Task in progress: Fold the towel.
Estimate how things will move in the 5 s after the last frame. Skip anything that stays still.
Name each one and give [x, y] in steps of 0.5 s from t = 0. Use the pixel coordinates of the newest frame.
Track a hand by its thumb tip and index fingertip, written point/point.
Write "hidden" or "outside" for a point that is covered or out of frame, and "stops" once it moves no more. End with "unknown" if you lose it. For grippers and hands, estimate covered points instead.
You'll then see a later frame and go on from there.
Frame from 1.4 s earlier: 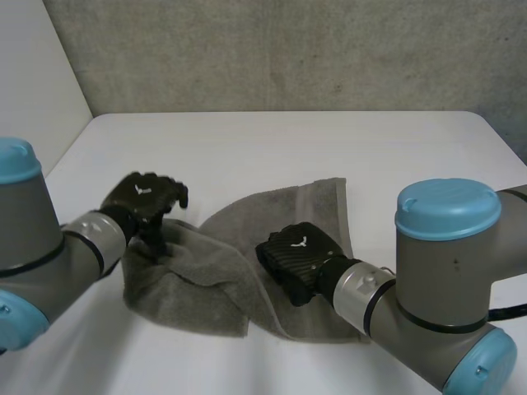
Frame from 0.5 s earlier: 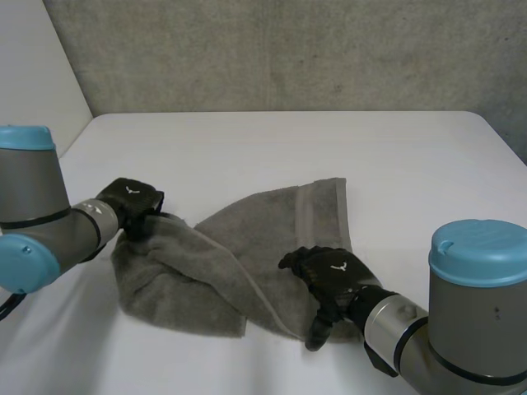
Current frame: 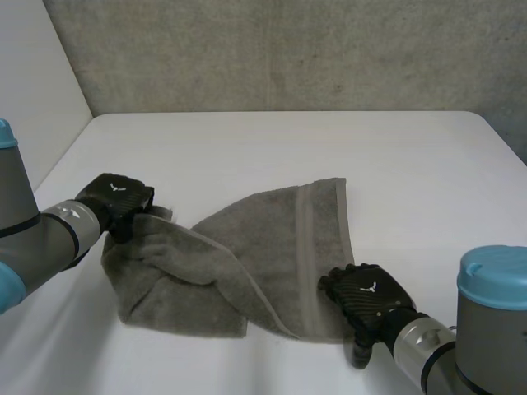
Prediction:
gray towel: [242, 264] [230, 257] [217, 249] [206, 202] [263, 107] [246, 193] [250, 221] [258, 228] [266, 213] [266, 207] [265, 127]
left robot hand: [125, 239]/[146, 214] [124, 223]/[143, 200] [123, 207]/[140, 185] [117, 150]/[128, 128] [85, 92]/[90, 75] [119, 244]/[130, 220] [144, 290]/[161, 258] [138, 303]/[155, 271] [75, 244]/[93, 209] [35, 179]/[53, 146] [62, 66]/[73, 52]
right robot hand: [359, 365]/[323, 286] [359, 308]/[329, 245] [359, 251]/[336, 205] [365, 143]/[349, 115] [383, 58]/[369, 27] [413, 204]/[392, 177] [448, 246]/[423, 215] [467, 242]/[443, 211] [497, 183]/[473, 153] [514, 142]/[489, 112] outside

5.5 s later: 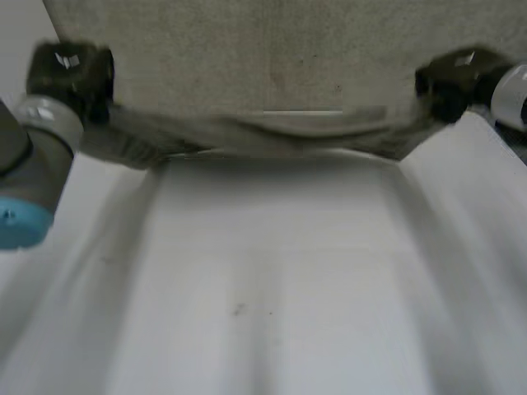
gray towel: [259, 133] [284, 222] [290, 244] [290, 233] [290, 226] [293, 229] [309, 233] [325, 237] [331, 241] [300, 243] [282, 244]
left robot hand: [99, 123]/[109, 103] [99, 276]/[118, 243] [132, 246]/[149, 221] [154, 213]/[167, 189] [163, 193]/[176, 156] [153, 198]/[174, 131] [146, 213]/[164, 144] [140, 229]/[155, 156] [135, 241]/[147, 167] [135, 243]/[147, 168] [161, 247]/[179, 171]
right robot hand: [445, 119]/[422, 95] [484, 260]/[450, 232] [478, 244]/[450, 219] [450, 218]/[430, 195] [440, 201]/[422, 166] [456, 197]/[434, 138] [471, 194]/[449, 146] [486, 191]/[464, 154] [480, 198]/[456, 165] [389, 243]/[355, 193] [349, 276]/[313, 218]

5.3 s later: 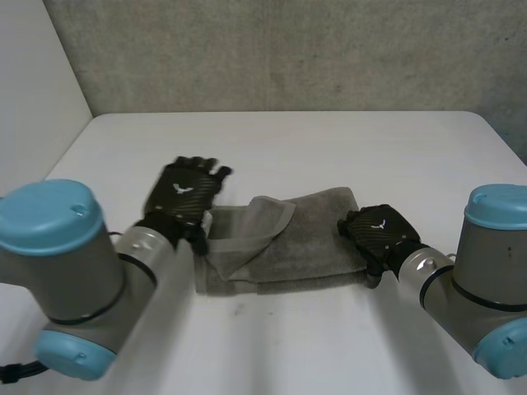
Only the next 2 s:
gray towel: [282, 244] [283, 243] [286, 246] [271, 251] [245, 251]
left robot hand: [201, 252]/[227, 172] [218, 248]/[233, 178] [221, 252]/[229, 185] [177, 259]/[180, 185] [127, 252]/[124, 175]
right robot hand: [371, 286]/[342, 230] [370, 284]/[342, 240] [372, 275]/[344, 237] [308, 284]/[280, 257] [206, 317]/[180, 304]

